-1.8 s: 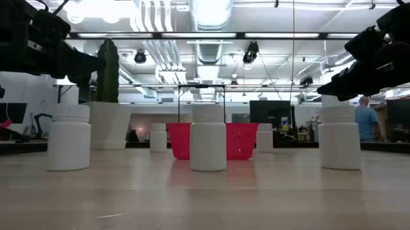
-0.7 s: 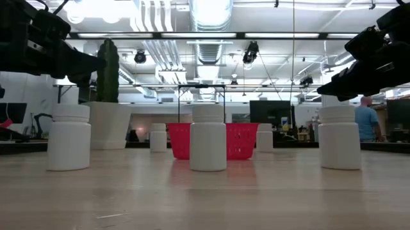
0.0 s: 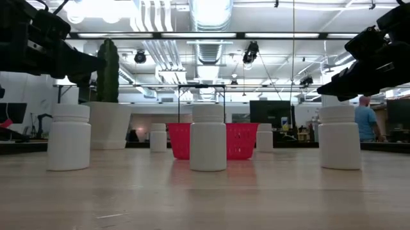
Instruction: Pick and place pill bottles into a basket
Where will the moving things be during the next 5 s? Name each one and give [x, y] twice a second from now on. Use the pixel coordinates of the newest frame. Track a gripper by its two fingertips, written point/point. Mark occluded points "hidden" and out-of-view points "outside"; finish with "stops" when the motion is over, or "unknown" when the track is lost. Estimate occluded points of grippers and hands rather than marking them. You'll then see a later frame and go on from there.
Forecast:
robot's right gripper: [318, 92]/[318, 92] [318, 92]/[318, 92] [318, 92]/[318, 92] [318, 92]/[318, 92] [318, 92]/[318, 92] [318, 92]/[318, 92] [318, 92]/[318, 92] [318, 92]/[318, 92] [318, 91]/[318, 91] [312, 71]/[312, 71] [311, 65]/[311, 65]

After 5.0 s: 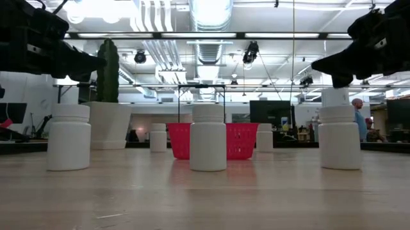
robot's left gripper: [107, 73]/[107, 73] [108, 67]/[108, 67] [110, 62]/[109, 62] [115, 73]/[106, 66] [122, 78]/[117, 74] [131, 89]/[129, 88] [133, 101]/[135, 102] [134, 111]/[138, 113] [133, 118]/[139, 119] [138, 118]/[144, 120] [138, 125]/[146, 128]

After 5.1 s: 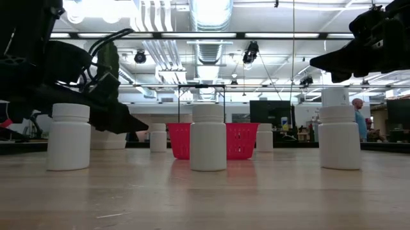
white pill bottle: [158, 137] [158, 137] [158, 137] [158, 137] [158, 137] [159, 137] [159, 137] [160, 137] [165, 119] [170, 94] [172, 86]
robot's left gripper: [139, 126]/[147, 129] [139, 127]/[148, 129] [144, 136]/[153, 139] [150, 140]/[160, 143] [152, 138]/[163, 141] [154, 139]/[165, 143] [155, 141]/[165, 145] [158, 142]/[163, 144] [166, 121]/[171, 122] [172, 96]/[174, 95] [172, 96]/[173, 94]
robot's right gripper: [310, 63]/[310, 63] [310, 63]/[310, 63] [310, 63]/[310, 63] [310, 63]/[310, 63] [310, 66]/[310, 66] [310, 66]/[310, 66] [310, 66]/[310, 66] [310, 66]/[310, 66] [310, 65]/[310, 65] [309, 58]/[309, 58] [310, 47]/[308, 49]

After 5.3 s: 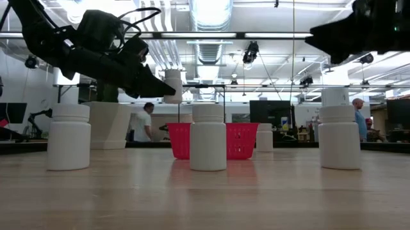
white pill bottle: [173, 87] [173, 87] [174, 84] [174, 83] [173, 84] [177, 78] [191, 74] [205, 78] stops
robot's left gripper: [174, 94]/[175, 92] [174, 94]/[175, 92] [175, 91]/[176, 89] [175, 91]/[174, 89] [175, 92]/[174, 90] [180, 84]/[178, 81] [194, 86]/[193, 84] [206, 88]/[206, 86] stops
robot's right gripper: [308, 32]/[304, 40] [290, 11]/[285, 24] [262, 26]/[259, 35] [240, 25]/[240, 32] [225, 18]/[224, 26] [202, 31]/[201, 39] [197, 34]/[196, 42] [203, 41]/[202, 50] [204, 40]/[202, 51] [205, 41]/[202, 51] [206, 44]/[203, 54]

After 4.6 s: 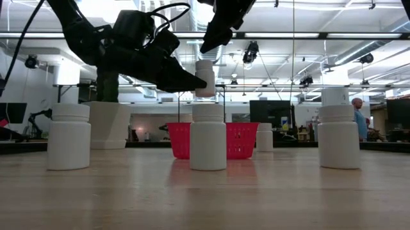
white pill bottle: [205, 79] [205, 79] [205, 79] [206, 77] [206, 76] [206, 76] [206, 75] [206, 75] [206, 75] [211, 79] [217, 83]
robot's left gripper: [206, 87]/[206, 86] [206, 87]/[206, 86] [206, 87]/[206, 85] [208, 85]/[207, 83] [208, 85]/[207, 83] [208, 84]/[207, 82] [208, 84]/[207, 82] [208, 84]/[207, 82] [208, 84]/[208, 82] [207, 88]/[206, 85] [203, 99]/[201, 96]
robot's right gripper: [205, 41]/[202, 51] [208, 47]/[204, 57] [206, 54]/[203, 63] [203, 52]/[200, 61] [201, 55]/[200, 63] [203, 57]/[201, 66] [205, 61]/[202, 70] [205, 62]/[203, 70] [204, 64]/[203, 68] [208, 67]/[206, 70] [212, 69]/[210, 73]

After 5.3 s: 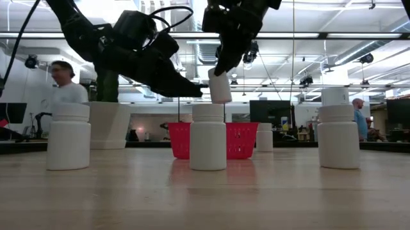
white pill bottle: [220, 86] [223, 103] [229, 116] [227, 127] [227, 134] [227, 136] [227, 136] [245, 136] [250, 136] stops
red plastic basket: [213, 141] [213, 141] [213, 141] [213, 141] [213, 141] [213, 141] [213, 141] [234, 141] [238, 141] stops
robot's left gripper: [201, 94]/[198, 91] [174, 80]/[170, 76] [152, 66]/[147, 59] stops
robot's right gripper: [216, 76]/[215, 80] [220, 93]/[218, 96] [225, 106]/[224, 109] [224, 115]/[223, 117] [226, 123]/[224, 124] [226, 129]/[225, 130] [229, 132]/[228, 132] [234, 137]/[232, 137] [232, 136]/[230, 135] [227, 127]/[226, 128] [221, 112]/[220, 114]

